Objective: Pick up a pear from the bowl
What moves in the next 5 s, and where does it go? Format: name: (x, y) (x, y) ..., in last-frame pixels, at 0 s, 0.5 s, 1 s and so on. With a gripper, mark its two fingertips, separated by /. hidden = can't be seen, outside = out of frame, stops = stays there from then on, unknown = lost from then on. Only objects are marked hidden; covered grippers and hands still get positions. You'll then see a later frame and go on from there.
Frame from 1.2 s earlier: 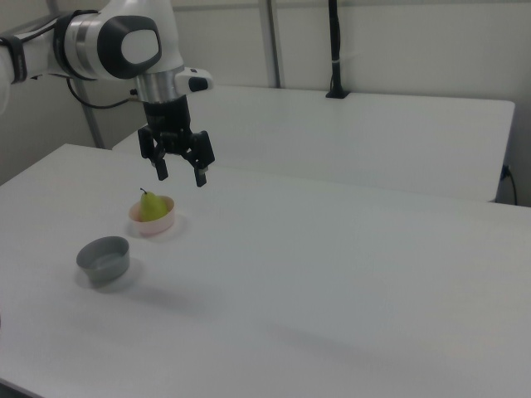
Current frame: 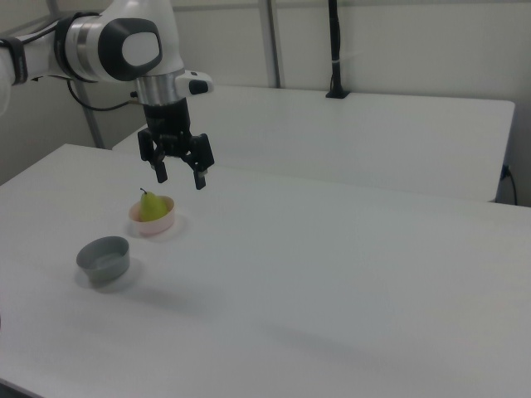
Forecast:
green pear: (153, 208) (153, 208) (153, 208) (153, 208) (153, 208) (153, 208) (154, 206) (158, 197) (166, 179) (180, 181) (206, 215)
gripper: (201, 188)/(166, 182) (174, 171)/(139, 167) (151, 162)/(121, 155) (158, 174)/(132, 166) (160, 188)/(133, 183) (161, 210)/(135, 207) (159, 211)/(141, 209) (163, 198)/(146, 196) (165, 167)/(147, 164) (193, 180)/(173, 177) (216, 215)/(195, 213)

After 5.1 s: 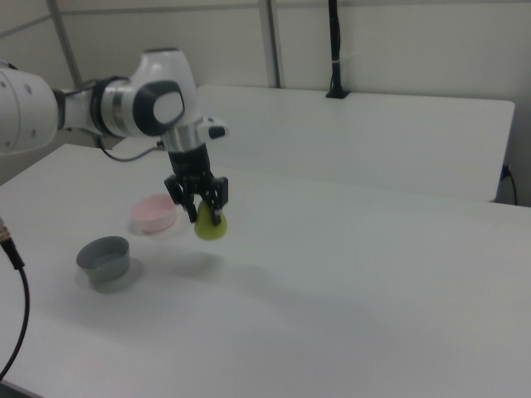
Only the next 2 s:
green pear: (210, 221) (216, 245) (217, 252) (217, 254) (217, 256)
gripper: (218, 223)/(197, 221) (225, 247)/(204, 246) (232, 246)/(198, 244) (230, 215)/(196, 214) (211, 180)/(175, 174)

